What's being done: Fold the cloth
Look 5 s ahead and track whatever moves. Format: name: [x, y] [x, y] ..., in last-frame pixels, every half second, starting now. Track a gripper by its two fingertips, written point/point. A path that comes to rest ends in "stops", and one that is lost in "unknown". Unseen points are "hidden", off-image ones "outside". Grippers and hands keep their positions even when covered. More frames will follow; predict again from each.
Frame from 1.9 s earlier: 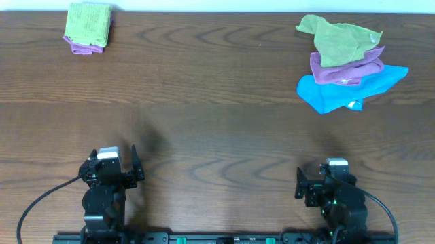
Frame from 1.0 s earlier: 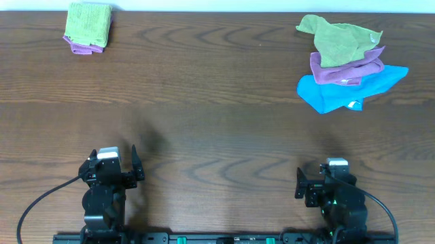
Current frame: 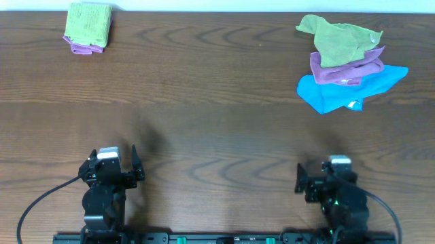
blue cloth: [347, 88] [347, 88] [347, 88] [347, 88] [347, 88] [346, 87] [268, 50] [254, 96] [256, 124] stops
robot's right gripper: [300, 161]/[335, 161] [341, 120]/[363, 136] [346, 88]/[368, 109] [336, 76]/[357, 95] [330, 88]/[348, 105] [336, 80]/[336, 80] [275, 29]/[275, 29] [248, 62]/[259, 64] [266, 61]/[302, 64] [242, 119]/[262, 110] [245, 121]/[259, 111]

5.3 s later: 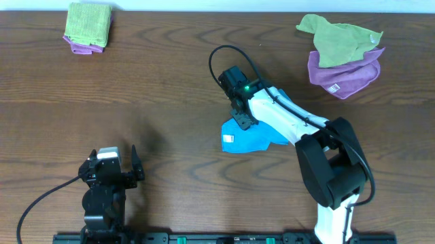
blue cloth: [258, 123] [258, 122] [258, 122] [249, 107] [254, 68] [231, 93] [210, 123] [210, 123] [210, 123] [217, 118] [225, 113]
robot's right gripper: [248, 120]/[261, 111] [247, 112]/[257, 104] [251, 109]/[251, 109] [243, 70]/[243, 70] [282, 12]/[282, 12] [161, 102]/[179, 79] [221, 91]/[246, 73] [255, 110]/[273, 104] [251, 111]/[266, 106] [256, 112]/[265, 108] [272, 70]/[272, 70]

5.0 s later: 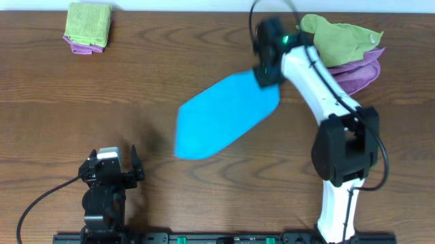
blue cloth: [225, 113] [250, 78] [255, 74] [256, 75] [250, 79] [234, 92] [213, 110] [200, 120] stops
robot's left gripper: [97, 151]/[133, 147] [97, 151]/[133, 147] [97, 151]/[133, 147] [97, 151]/[133, 147] [97, 151]/[133, 147] [97, 151]/[133, 147] [97, 151]/[133, 147] [123, 147]/[152, 146] [146, 141]/[170, 150] [160, 123]/[183, 133] [170, 129]/[191, 136]
robot's right gripper: [272, 70]/[272, 70] [182, 88]/[204, 65] [230, 70]/[252, 56] [249, 81]/[249, 81] [224, 91]/[224, 91] [171, 140]/[171, 140] [175, 99]/[175, 99] [233, 74]/[246, 66] [278, 123]/[297, 113] [279, 154]/[309, 144] [273, 154]/[303, 144]

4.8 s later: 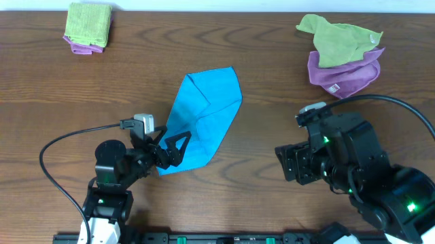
blue cloth: [200, 120] [200, 120] [200, 120] [200, 120] [200, 120] [200, 120] [200, 120] [200, 120] [200, 120] [196, 118] [185, 115]
robot's left gripper: [167, 127]/[189, 134] [175, 128]/[195, 136] [186, 110]/[198, 112] [184, 100]/[208, 107] [182, 101]/[205, 110] [189, 103]/[207, 110] [191, 101]/[208, 107] [194, 104]/[206, 108] [195, 104]/[200, 106] [173, 98]/[174, 98] [112, 102]/[142, 96]
robot's right gripper: [276, 151]/[307, 142] [271, 156]/[301, 145] [273, 149]/[312, 137] [303, 127]/[347, 125] [306, 122]/[351, 121] [301, 119]/[344, 118] [301, 120]/[345, 118] [301, 120]/[345, 118] [301, 120]/[345, 118] [296, 112]/[338, 110] [280, 105]/[320, 100]

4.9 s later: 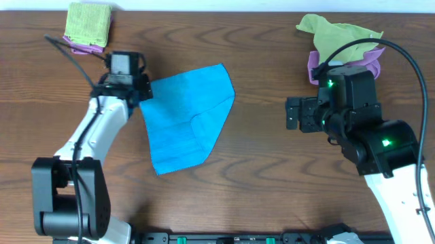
robot's left gripper: [110, 94]/[140, 87] [123, 119]/[153, 112] [104, 112]/[132, 98] [107, 114]/[134, 101] [108, 114]/[135, 101] [108, 114]/[135, 101] [109, 119]/[136, 106] [118, 112]/[145, 101] [135, 119]/[160, 110] [139, 118]/[163, 110] [139, 119]/[163, 110]
robot's right gripper: [286, 104]/[326, 101] [227, 113]/[254, 102] [190, 131]/[210, 118] [187, 133]/[202, 123] [193, 132]/[199, 127] [197, 123]/[197, 123] [209, 133]/[229, 120] [194, 117]/[214, 104] [203, 114]/[218, 105] [201, 126]/[212, 118] [198, 129]/[206, 123]

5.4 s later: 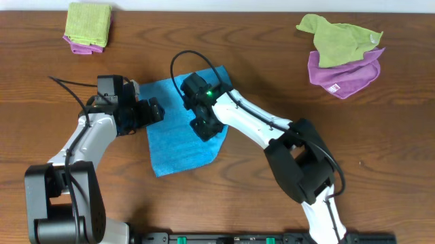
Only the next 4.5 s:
robot's left gripper: [139, 120]/[164, 111] [139, 123]/[164, 113] [141, 135]/[165, 124] [141, 143]/[166, 131] [142, 176]/[166, 163] [145, 174]/[167, 162] [152, 165]/[173, 153] [159, 171]/[177, 160] [162, 173]/[176, 164] [162, 172]/[176, 164]
robot's right gripper: [209, 133]/[209, 133] [223, 145]/[243, 133] [218, 141]/[244, 127] [239, 120]/[262, 115] [243, 116]/[258, 116] [239, 131]/[253, 131] [239, 132]/[252, 132] [240, 133]/[251, 133] [236, 142]/[248, 141] [245, 143]/[258, 145]

